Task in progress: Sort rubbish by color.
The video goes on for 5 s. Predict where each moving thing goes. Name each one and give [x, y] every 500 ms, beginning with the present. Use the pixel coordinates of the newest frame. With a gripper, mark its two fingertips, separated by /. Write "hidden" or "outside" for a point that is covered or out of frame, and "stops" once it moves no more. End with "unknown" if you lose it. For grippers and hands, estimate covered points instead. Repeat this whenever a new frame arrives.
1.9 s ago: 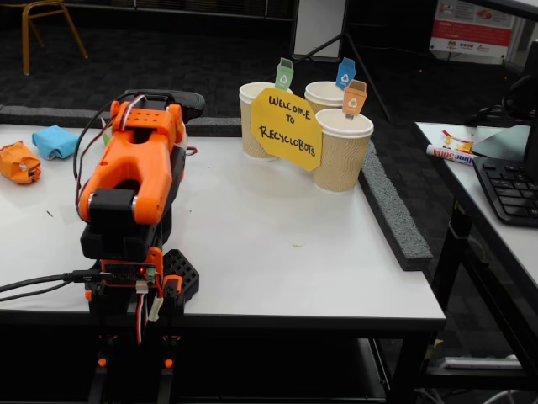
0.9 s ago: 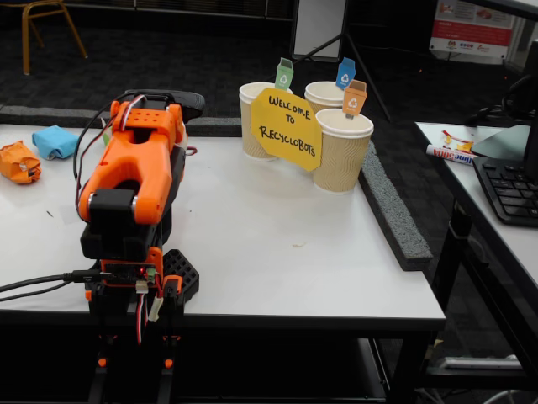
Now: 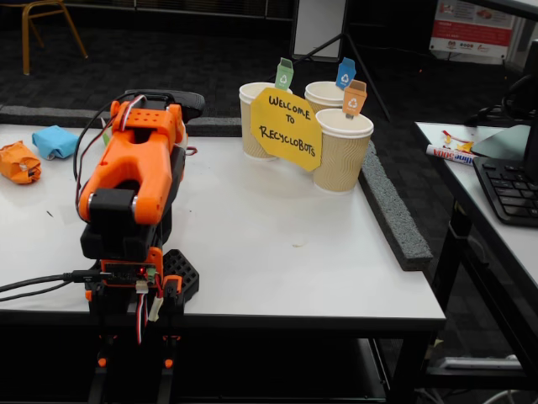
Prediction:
orange robot gripper: [156, 195]/[158, 189] [156, 195]/[158, 189] [156, 195]/[158, 189] [156, 195]/[158, 189] [156, 195]/[158, 189] [160, 149]/[161, 142] [165, 91]/[166, 83] [137, 69]/[137, 61] [103, 72]/[102, 64] [95, 81]/[92, 60] [127, 88]/[126, 55]

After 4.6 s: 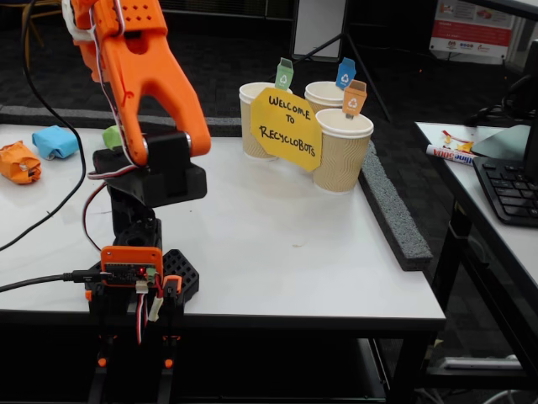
green crumpled paper: [121, 139] hidden [121, 139] [120, 139] [120, 138] [119, 138] [137, 131] [121, 85] [104, 58] [93, 58] [97, 55]
orange robot gripper: [97, 81]/[92, 54] [134, 89]/[134, 56] [144, 140]/[141, 102] [136, 142]/[133, 108] [128, 145]/[126, 115] [124, 146]/[121, 122] [134, 142]/[135, 125] [123, 96]/[122, 77] [110, 68]/[108, 48] [100, 66]/[97, 45] [104, 62]/[100, 41]

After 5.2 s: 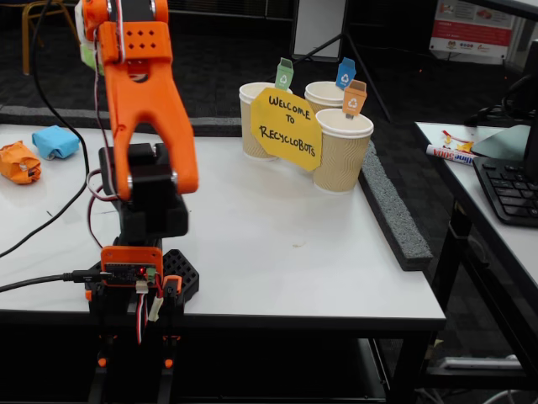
green crumpled paper: [101, 53] [180, 50] [207, 44] [218, 43] [227, 42] [249, 40] [266, 50] [268, 55] [271, 61] hidden hidden
orange robot gripper: [108, 61]/[104, 39] [177, 57]/[179, 34] [204, 57]/[207, 28] [215, 58]/[220, 28] [225, 56]/[231, 27] [247, 55]/[252, 26] [262, 64]/[269, 37] [265, 67]/[272, 43] [269, 71]/[277, 48] [271, 77]/[282, 43] [265, 79]/[275, 46]

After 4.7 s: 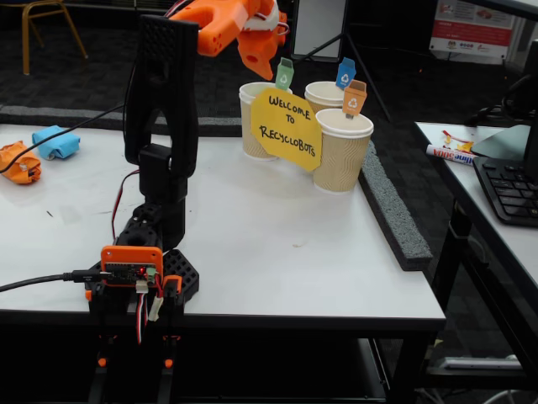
orange robot gripper: [271, 80]/[283, 40] [261, 79]/[270, 50] [247, 74]/[251, 58] [225, 64]/[226, 52] [217, 65]/[218, 53] [211, 68]/[213, 56] [144, 78]/[144, 65] [92, 87]/[90, 74] [78, 89]/[74, 76] [79, 115]/[75, 99] [82, 142]/[78, 122]

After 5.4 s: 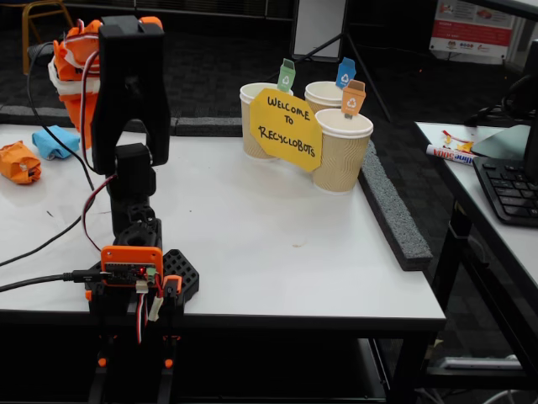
blue crumpled paper: [55, 142] [55, 142] [55, 142] [55, 141] [51, 138] [70, 108] [81, 60] [88, 37] hidden hidden [210, 43]
orange robot gripper: [87, 150]/[82, 119] [72, 157]/[65, 124] [70, 158]/[62, 127] [65, 157]/[59, 132] [67, 156]/[61, 134] [87, 126]/[80, 103] [97, 76]/[91, 53] [103, 50]/[98, 27] [133, 46]/[132, 23] [178, 49]/[180, 27] [223, 57]/[227, 35]

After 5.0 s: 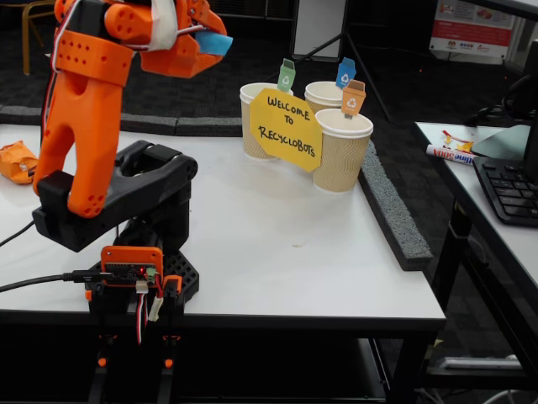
blue crumpled paper: [210, 43] [208, 37] [214, 42] [252, 43] [287, 45] [310, 49] [325, 55] [331, 59] hidden hidden hidden
orange robot gripper: [223, 57]/[227, 35] [221, 51]/[225, 29] [226, 56]/[231, 34] [261, 58]/[267, 36] [293, 60]/[299, 39] [314, 64]/[322, 43] [328, 69]/[336, 48] [330, 78]/[339, 57] [322, 92]/[330, 72] [314, 105]/[322, 86] [309, 113]/[317, 95]

